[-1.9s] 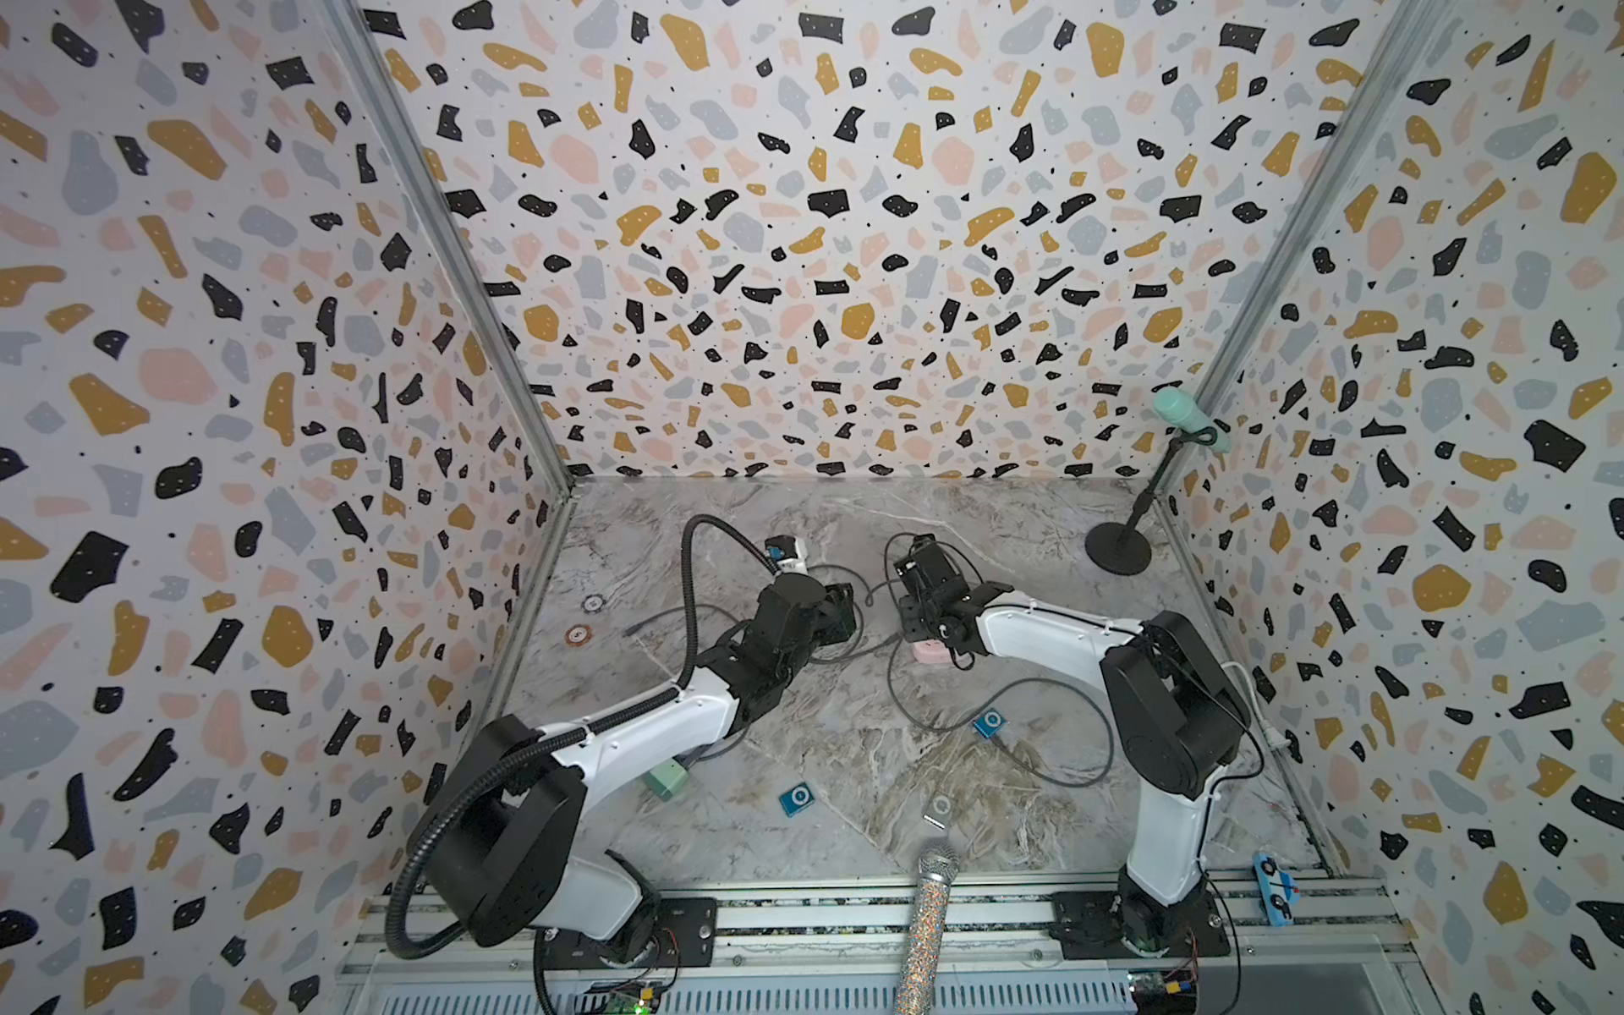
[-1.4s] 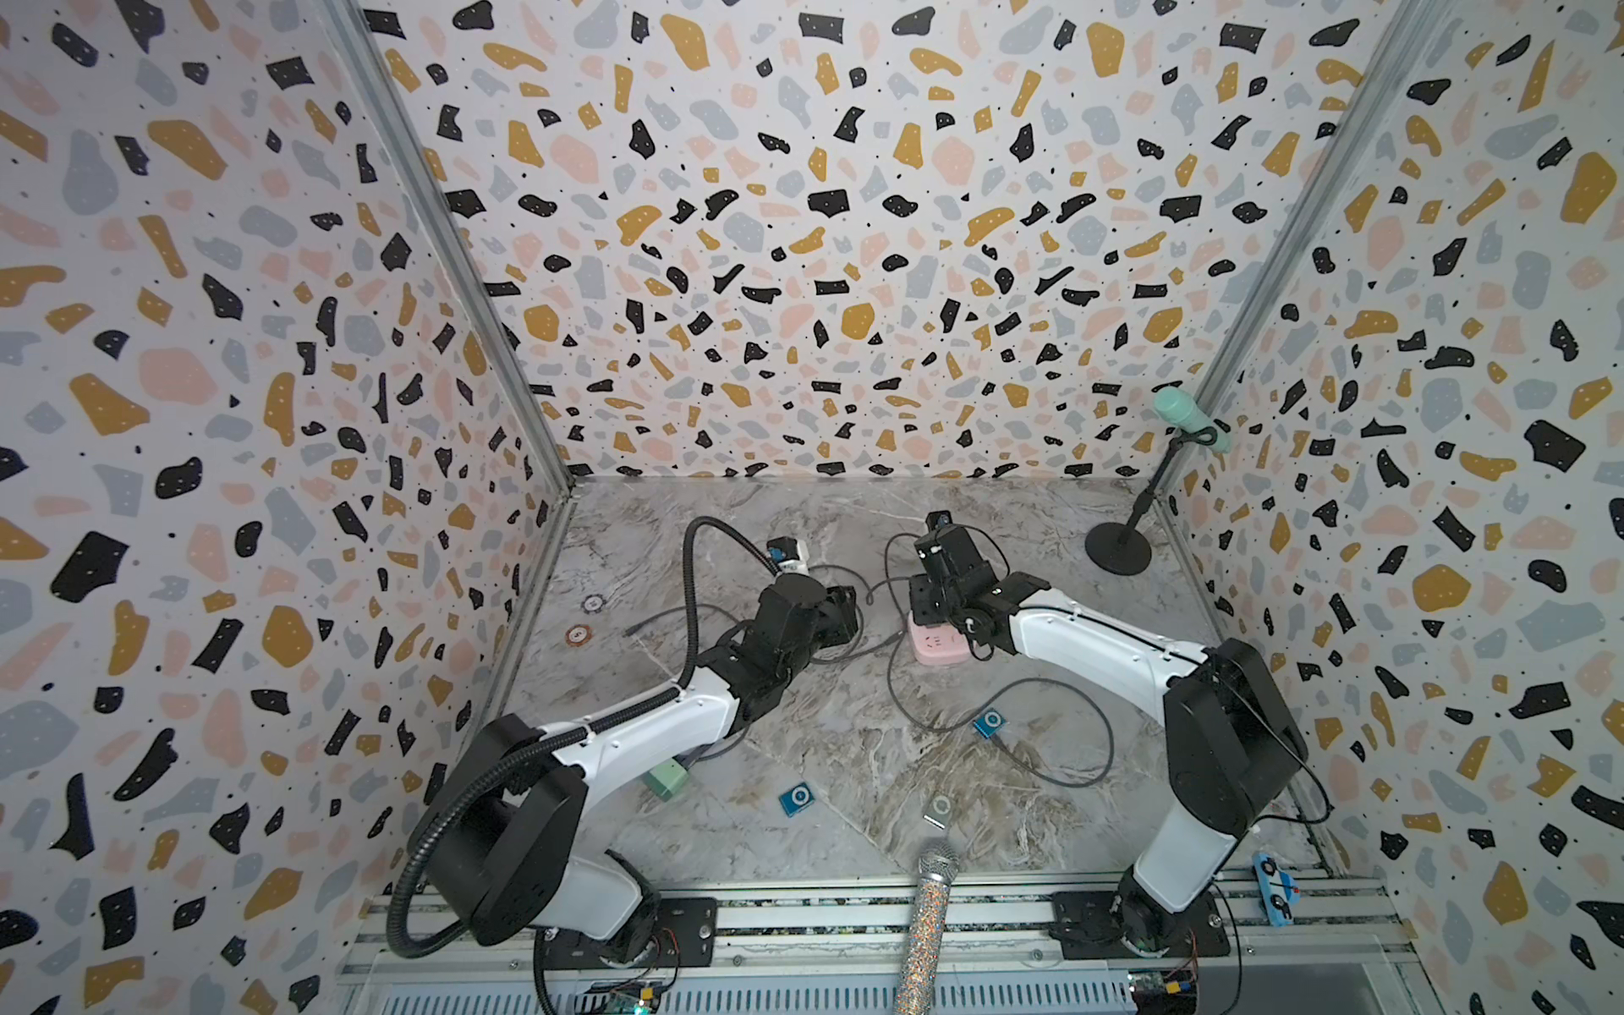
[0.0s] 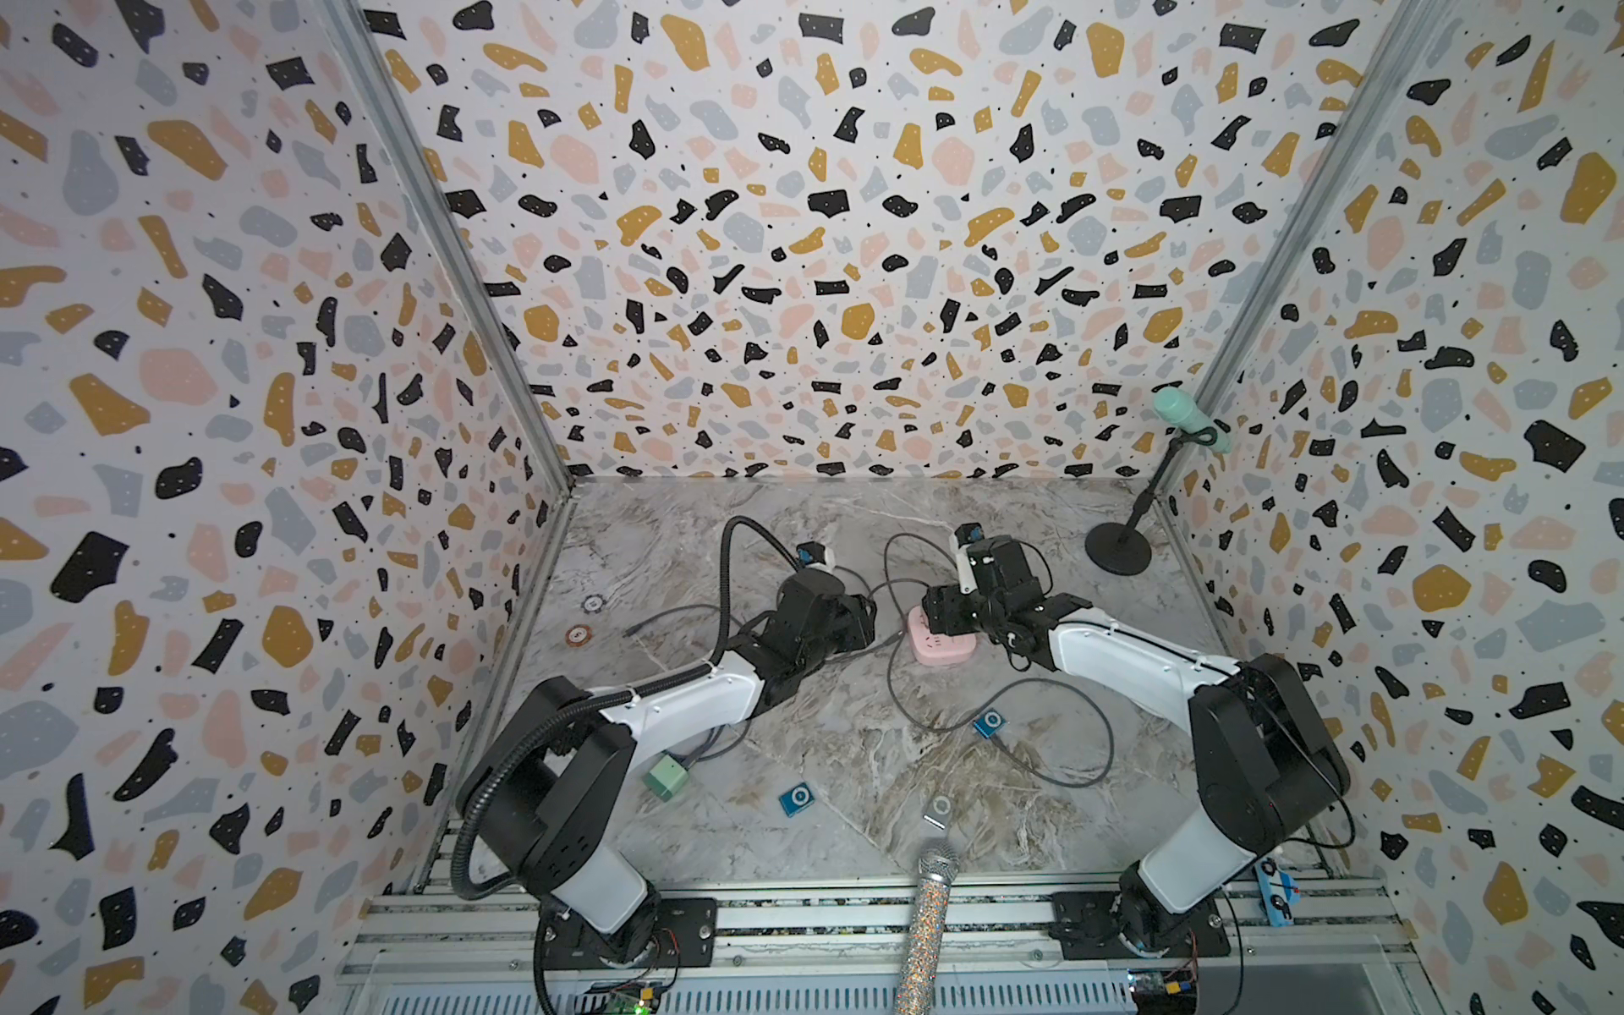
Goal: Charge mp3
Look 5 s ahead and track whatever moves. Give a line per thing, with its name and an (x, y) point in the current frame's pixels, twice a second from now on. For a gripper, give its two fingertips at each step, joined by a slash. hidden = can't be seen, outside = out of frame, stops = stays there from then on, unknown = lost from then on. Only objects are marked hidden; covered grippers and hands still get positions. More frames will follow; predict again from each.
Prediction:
left gripper: (873, 629)/(863, 642) (876, 627)/(866, 639) (878, 627)/(868, 639) (878, 627)/(868, 639) (873, 629)/(862, 641) (862, 644)/(849, 655) (860, 667)/(845, 676) (862, 681)/(847, 691) (846, 692)/(829, 702) (831, 688)/(814, 698) (826, 702)/(810, 712)
right gripper: (929, 614)/(936, 629) (927, 614)/(935, 629) (931, 612)/(939, 627) (931, 613)/(939, 628) (930, 621)/(938, 637) (933, 631)/(941, 651) (941, 632)/(952, 656) (943, 638)/(959, 665) (924, 642)/(946, 671) (894, 651)/(922, 681) (888, 654)/(915, 683)

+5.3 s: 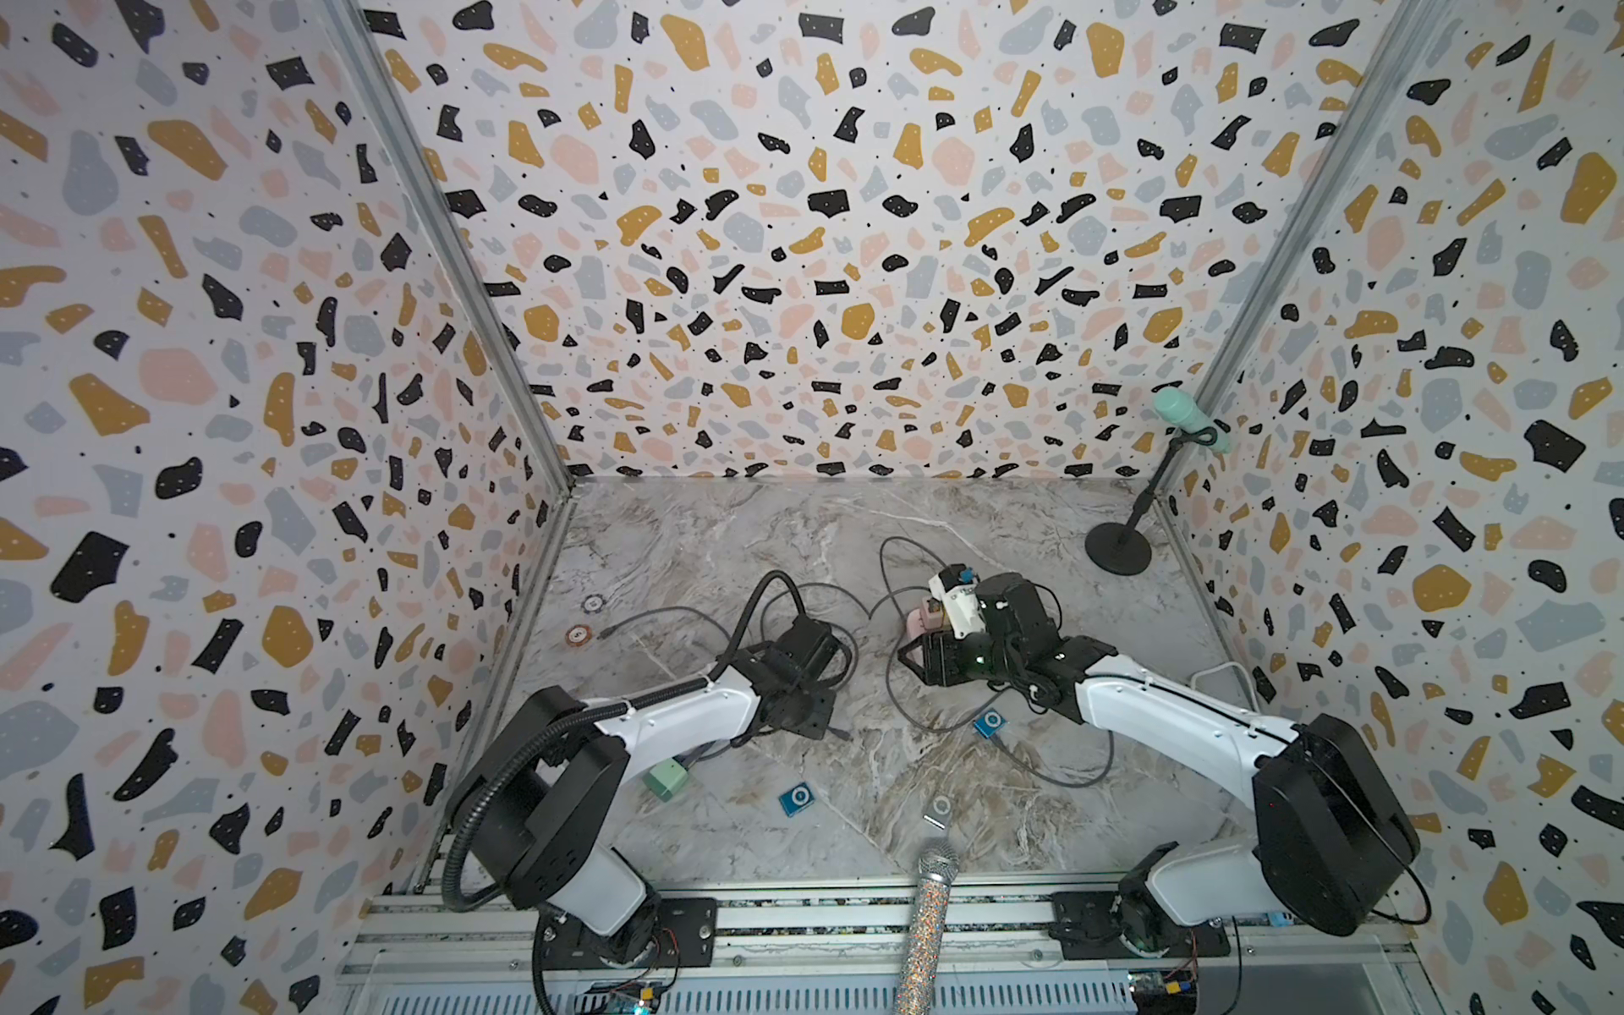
gray charging cable: (835, 634) (835, 634) (835, 634) (835, 634) (836, 634) (842, 636) (851, 641) (860, 647) (868, 652) stops
left gripper: (827, 728)/(812, 736) (853, 730)/(839, 742) (899, 718)/(886, 731) (908, 721)/(895, 733) (887, 733)/(873, 746) (850, 741)/(835, 756) stops
right gripper: (896, 650)/(921, 680) (900, 656)/(925, 684) (906, 657)/(934, 686) (917, 658)/(947, 691) (918, 661)/(949, 694) (910, 673)/(943, 702) (893, 699)/(923, 725) (876, 725)/(904, 748) (860, 747)/(887, 767) (857, 726)/(870, 749) (855, 726)/(868, 749)

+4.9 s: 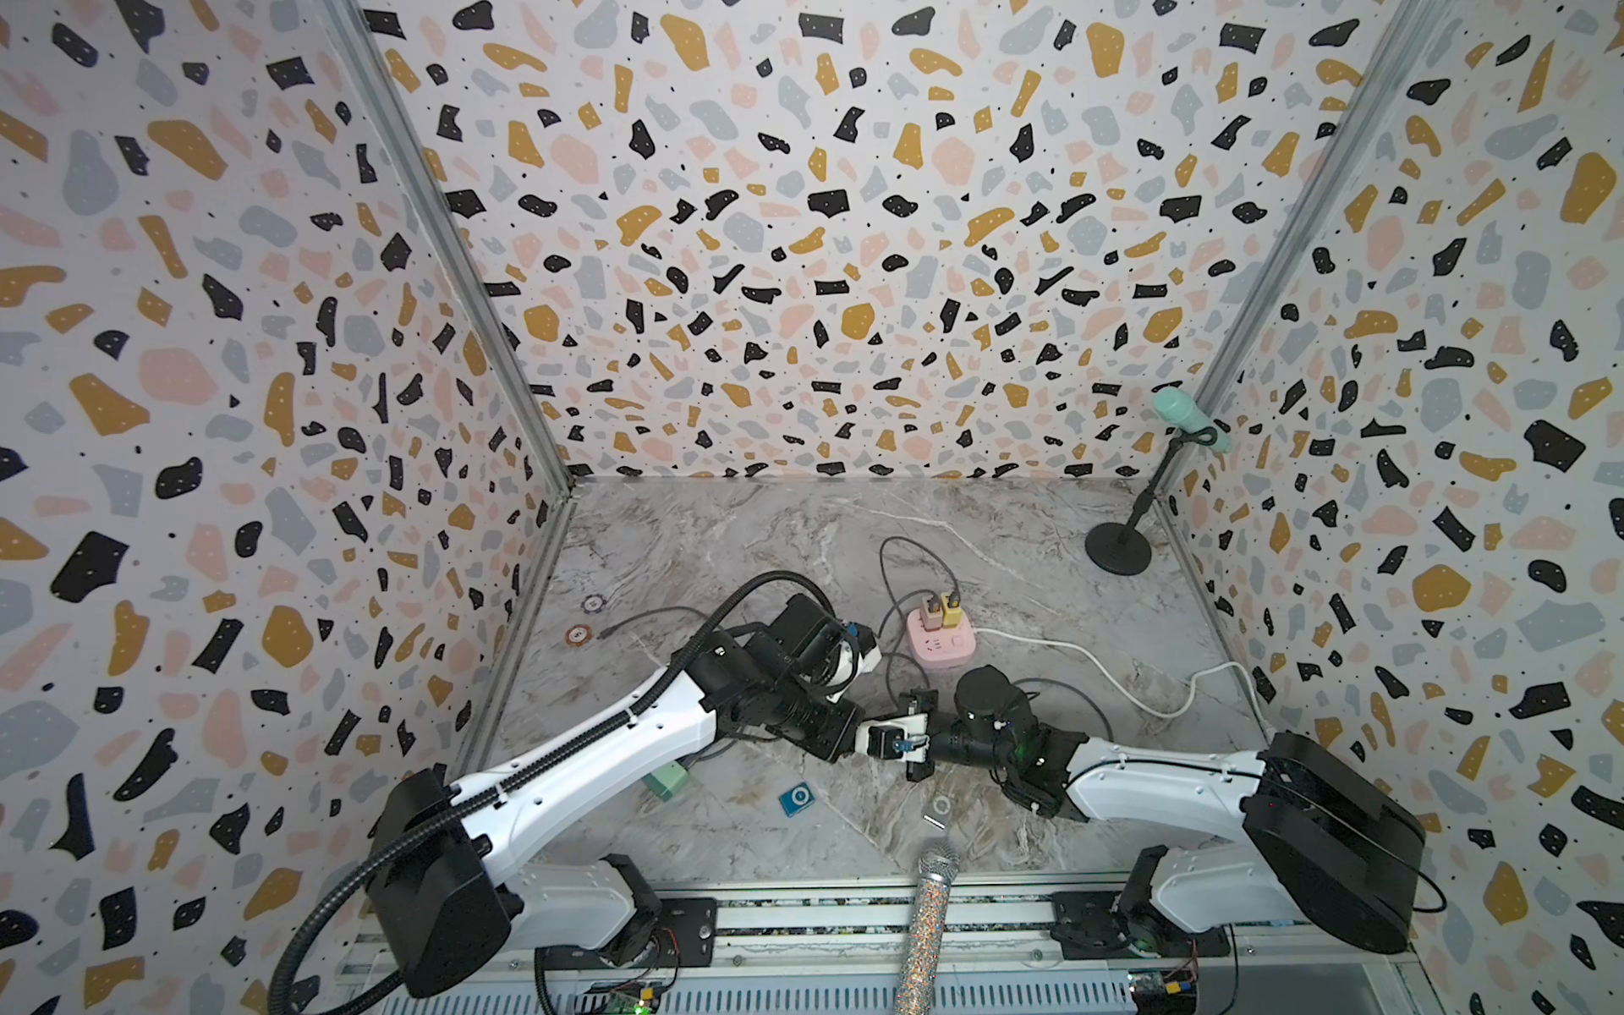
left gripper: (855, 746)/(837, 759) (863, 721)/(847, 736) (855, 690)/(839, 707) (870, 683)/(853, 698) (871, 674)/(855, 687) stops
right gripper: (855, 728)/(868, 751) (857, 713)/(866, 732) (856, 676)/(863, 694) (853, 652)/(861, 670) stops

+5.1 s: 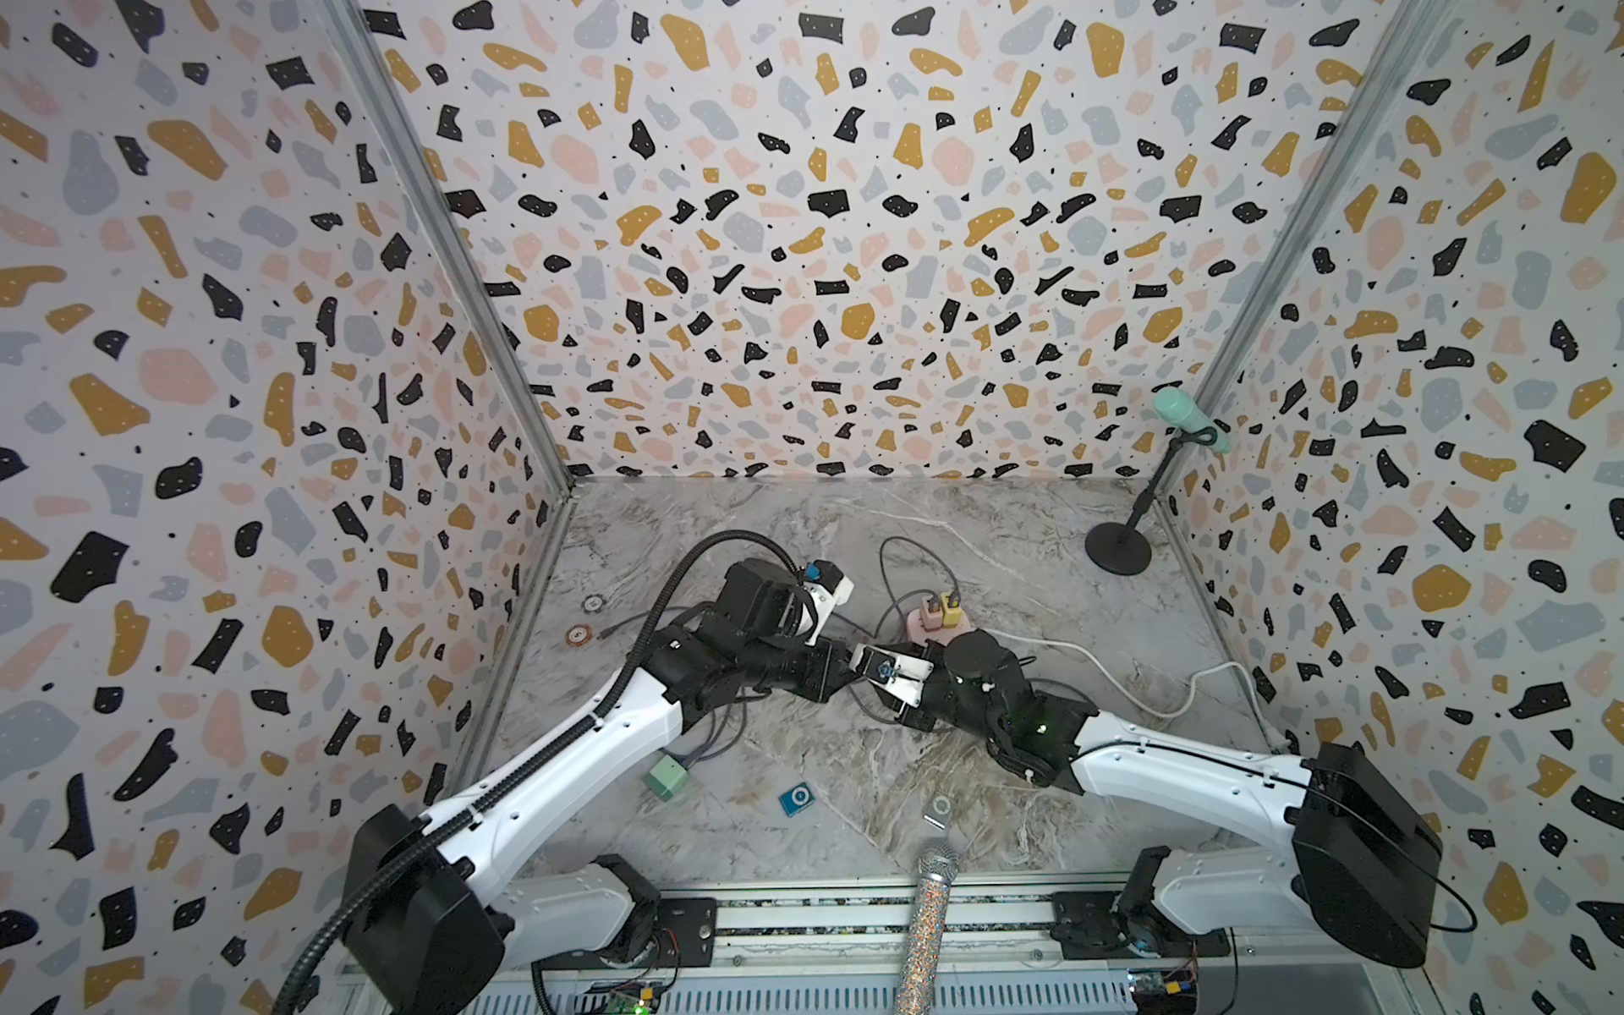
left gripper: (863, 670)/(848, 683) (865, 644)/(854, 656) (865, 615)/(860, 626) (867, 610)/(865, 618) (870, 616)/(865, 623) (873, 632)/(870, 642) (855, 634)/(850, 645) (858, 652)/(853, 665) (868, 644)/(863, 656) stops
right gripper: (848, 655)/(855, 672) (872, 646)/(877, 664) (891, 649)/(896, 663) (894, 627)/(900, 639) (881, 617)/(882, 632) (870, 612)/(870, 627) (888, 606)/(888, 619) (875, 606)/(875, 619) (873, 613)/(873, 625) stops

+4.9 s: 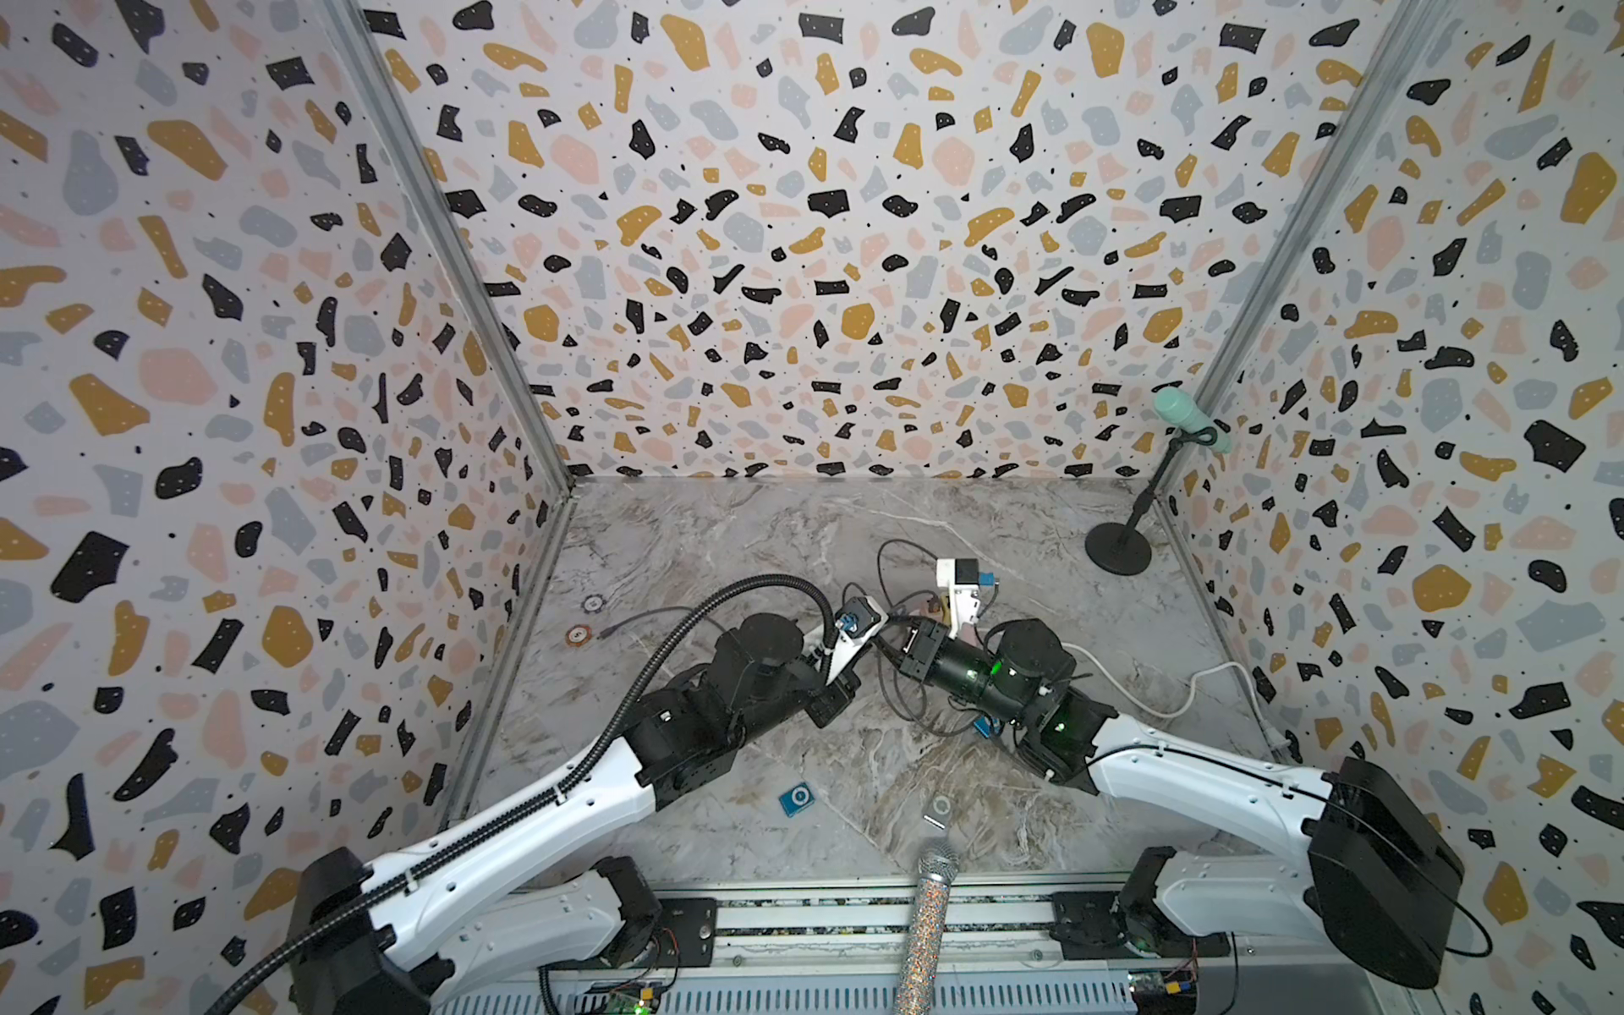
left gripper: (878, 639)/(870, 652) (878, 645)/(870, 657) (883, 650)/(873, 662) (884, 658)/(874, 671) (885, 667)/(875, 679) (859, 696)/(847, 712) (823, 751)/(806, 771) (824, 810)/(804, 828) (829, 824)/(809, 842) (836, 819)/(816, 836) (827, 797)/(805, 802)
right gripper: (878, 617)/(878, 634) (893, 619)/(891, 639) (893, 632)/(891, 652) (891, 639)/(890, 663) (889, 647)/(889, 673) (901, 645)/(902, 667) (919, 645)/(922, 656) (924, 662)/(927, 671) stops

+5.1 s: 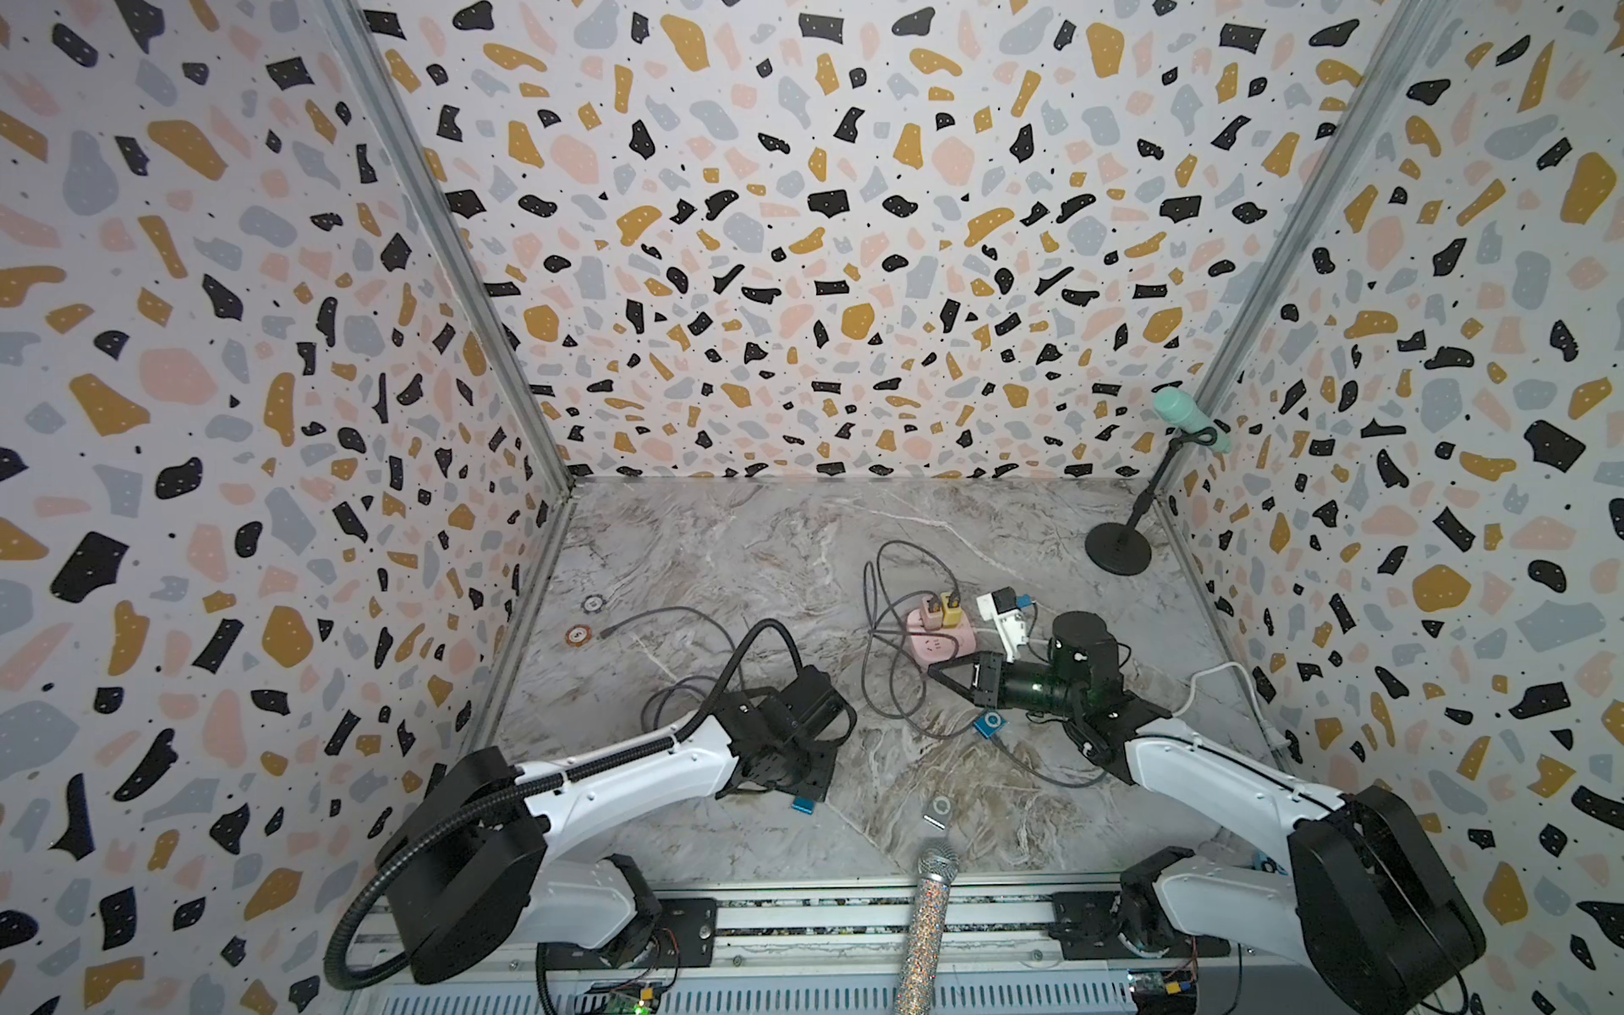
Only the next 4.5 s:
left gripper: (825, 792)/(802, 794) (822, 787)/(799, 789) (878, 789)/(859, 798) (939, 792)/(924, 807) (964, 809)/(946, 825) (977, 817)/(959, 835) (979, 817)/(961, 835) (952, 774)/(937, 793) (919, 720)/(907, 740) (898, 688)/(888, 708)
right gripper: (926, 667)/(929, 675) (929, 667)/(931, 675) (941, 665)/(944, 674) (954, 662)/(957, 672) (969, 657)/(972, 667) (972, 657)/(975, 668) (976, 661)/(979, 672) (961, 660)/(964, 670) (941, 657)/(945, 667) (929, 655)/(934, 665)

